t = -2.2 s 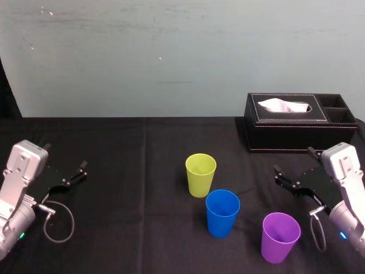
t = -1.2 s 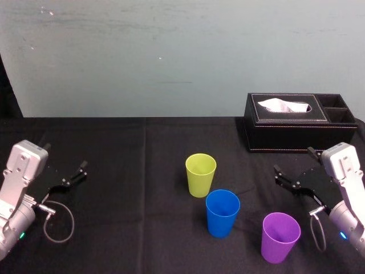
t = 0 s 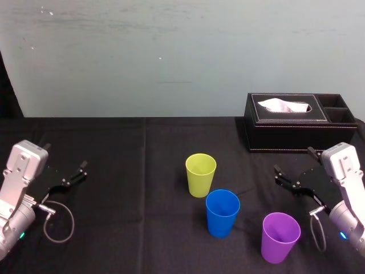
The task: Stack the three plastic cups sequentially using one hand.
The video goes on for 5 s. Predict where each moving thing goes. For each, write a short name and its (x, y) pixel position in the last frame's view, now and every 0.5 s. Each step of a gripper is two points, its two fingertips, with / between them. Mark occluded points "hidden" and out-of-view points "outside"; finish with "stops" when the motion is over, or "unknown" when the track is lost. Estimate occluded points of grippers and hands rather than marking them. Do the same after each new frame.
purple plastic cup: (280, 237) (280, 237) (280, 237) (280, 237) (280, 237) (280, 237) (280, 237) (280, 237) (281, 236) (281, 231) (267, 190)
right gripper: (276, 167)/(310, 149) (284, 159)/(319, 142) (303, 187)/(338, 168) (315, 230)/(348, 210) (297, 260)/(326, 236) (278, 263)/(307, 237) (266, 253)/(296, 231) (261, 245)/(292, 226) (262, 242)/(290, 227) (263, 237)/(290, 222) (251, 195)/(279, 181)

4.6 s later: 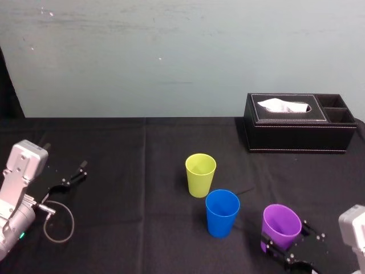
purple plastic cup: (281, 229) (264, 180) (241, 147) (212, 141) (205, 145) (203, 149) (202, 157) (201, 166) (200, 170) stops
right gripper: (263, 235)/(290, 220) (247, 185)/(276, 171) (225, 152)/(253, 138) (199, 147)/(224, 132) (191, 151)/(215, 136) (190, 155)/(212, 140) (189, 157)/(213, 141) (188, 159)/(215, 141) (196, 160)/(224, 141) (211, 160)/(240, 140) (240, 195)/(270, 172)

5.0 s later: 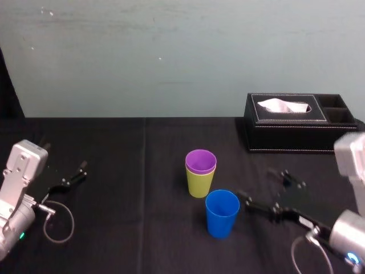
blue plastic cup: (222, 213) (222, 213) (222, 213) (222, 213) (222, 213) (222, 213) (221, 212) (221, 212) (222, 207) (219, 181) (211, 142)
right gripper: (240, 195)/(270, 172) (250, 244)/(280, 219) (234, 244)/(266, 223) (224, 236)/(256, 218) (214, 229)/(246, 213) (209, 223)/(240, 207) (206, 217)/(236, 201) (204, 215)/(234, 200) (206, 210)/(232, 197) (203, 186)/(232, 171) (196, 147)/(225, 132)

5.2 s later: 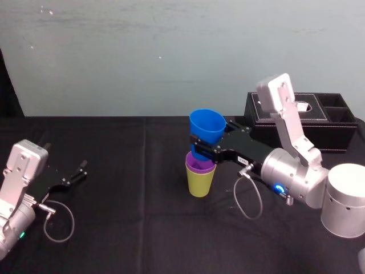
blue plastic cup: (206, 134) (202, 135) (201, 139) (200, 146) (200, 148) (200, 155) (200, 162) (201, 166) stops
right gripper: (192, 138)/(219, 123) (189, 139)/(214, 124) (189, 144)/(212, 128) (188, 152)/(210, 135) (186, 152)/(212, 135) (206, 155)/(235, 138) (225, 158)/(258, 141) (240, 168)/(275, 153) (247, 186)/(282, 172) stops

